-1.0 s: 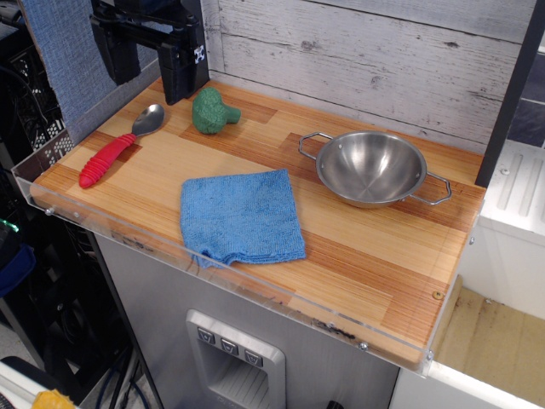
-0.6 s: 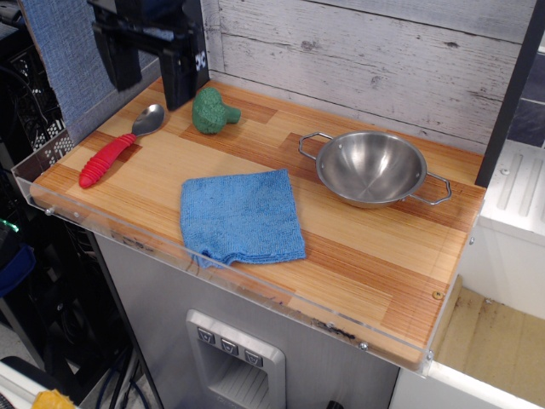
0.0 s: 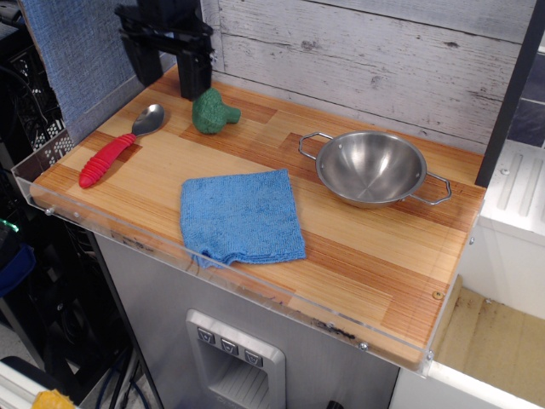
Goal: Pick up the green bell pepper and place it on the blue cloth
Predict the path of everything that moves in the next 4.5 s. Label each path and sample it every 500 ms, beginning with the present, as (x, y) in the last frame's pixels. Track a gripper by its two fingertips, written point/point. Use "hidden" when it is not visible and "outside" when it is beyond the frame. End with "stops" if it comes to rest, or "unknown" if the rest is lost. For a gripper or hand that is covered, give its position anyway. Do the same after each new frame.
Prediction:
green toy broccoli: (213, 112) (213, 112) (213, 112) (216, 114) (215, 110) (209, 98) (200, 105) (211, 171) (225, 193) (206, 187)
black robot gripper: (151, 82)/(193, 97) (170, 97)/(215, 107) (177, 105)/(222, 112) (187, 120)/(230, 128) (187, 114)/(224, 121) (181, 91)/(211, 98) (166, 98)/(197, 107) (177, 157)/(210, 173) (195, 165)/(233, 183) (182, 111)/(235, 133)

